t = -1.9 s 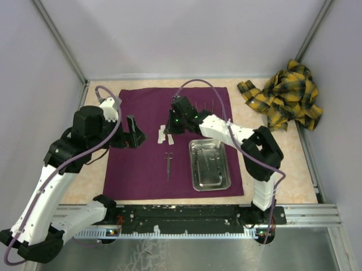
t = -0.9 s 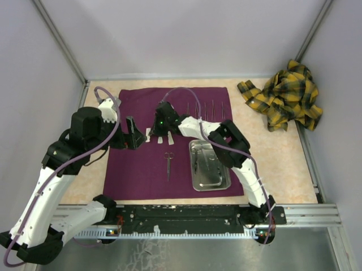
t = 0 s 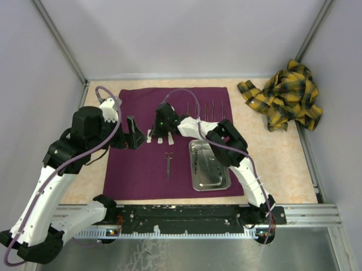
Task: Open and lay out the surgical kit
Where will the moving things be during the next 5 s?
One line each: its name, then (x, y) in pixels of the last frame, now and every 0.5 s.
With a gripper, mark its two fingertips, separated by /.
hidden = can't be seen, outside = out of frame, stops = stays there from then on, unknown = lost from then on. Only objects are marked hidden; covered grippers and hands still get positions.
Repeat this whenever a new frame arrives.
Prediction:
robot's left gripper: (127, 135)/(146, 137) (127, 135)/(146, 137) (126, 134)/(144, 135) (126, 134)/(145, 135) (126, 135)/(145, 136) (125, 147)/(144, 147) (134, 146)/(152, 145) (142, 140)/(159, 140) stops
robot's right gripper: (150, 135)/(152, 136) (152, 135)/(155, 136) (153, 128)/(155, 128) (174, 131)/(178, 131) (202, 151)/(207, 151) (209, 165)/(216, 165) (202, 163)/(217, 162) (204, 157)/(216, 157) (207, 150)/(214, 150) (207, 151)/(212, 150) (211, 152)/(215, 151)

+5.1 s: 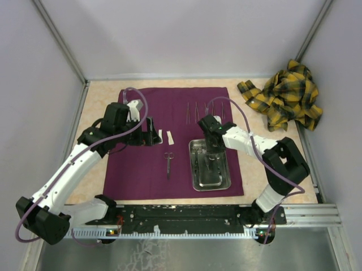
steel surgical scissors: (217, 167) (217, 167) (217, 166) (214, 162) (211, 159) stops
robot's right gripper: (211, 153)/(216, 152) (214, 153)/(216, 153) (214, 154)/(216, 154) (213, 150)/(214, 150) (211, 147)/(212, 147) (210, 147)/(212, 147) (211, 146)/(211, 146) (210, 147)/(210, 147) (210, 144)/(210, 144) (210, 143)/(210, 143) (209, 147)/(211, 147)

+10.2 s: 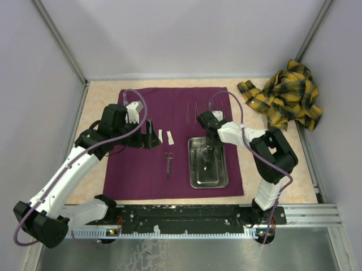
robot's left gripper: (144, 141)/(160, 142) (156, 144)/(170, 145) (167, 144)/(179, 144) (171, 145)/(183, 144) (168, 142)/(181, 142) (167, 143)/(179, 143) stops
robot's right gripper: (214, 145)/(215, 145) (214, 144)/(214, 144) (213, 141)/(213, 141) (212, 140)/(213, 140) (206, 143)/(208, 143) (199, 147)/(202, 147) stops

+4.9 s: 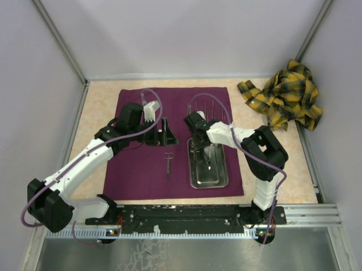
steel ring-handled forceps: (195, 155) (195, 154) (195, 154) (196, 155) (196, 155) (196, 155) (196, 155) (196, 154) (197, 153) (199, 153) (203, 152)
robot's right gripper: (199, 146)/(202, 146) (201, 146)/(202, 145) (201, 144)/(201, 144) (199, 143)/(200, 142) (198, 144)/(201, 143) (200, 146)/(202, 145) (201, 145)/(201, 145) (202, 142)/(202, 142) (204, 140)/(204, 140) (206, 139)/(206, 139) (206, 137)/(206, 137)

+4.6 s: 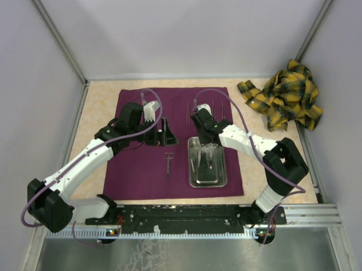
steel ring-handled forceps: (200, 152) (204, 152) (208, 152) (209, 151) (209, 150) (209, 152) (209, 154) (209, 157) (209, 159) (206, 155) (205, 153)
robot's left gripper: (165, 142)/(178, 142) (165, 141)/(178, 142) (165, 141)/(178, 142) (174, 143)/(186, 143) (184, 146)/(195, 146) (184, 145)/(195, 144) (180, 143)/(192, 144) stops
robot's right gripper: (206, 138)/(206, 138) (207, 136)/(207, 136) (210, 135)/(210, 135) (210, 132)/(210, 132) (212, 134)/(212, 134) (209, 136)/(212, 136) (203, 150)/(207, 150) (204, 156)/(211, 155) (203, 157)/(210, 155) (204, 154)/(207, 153) (206, 154)/(206, 153)

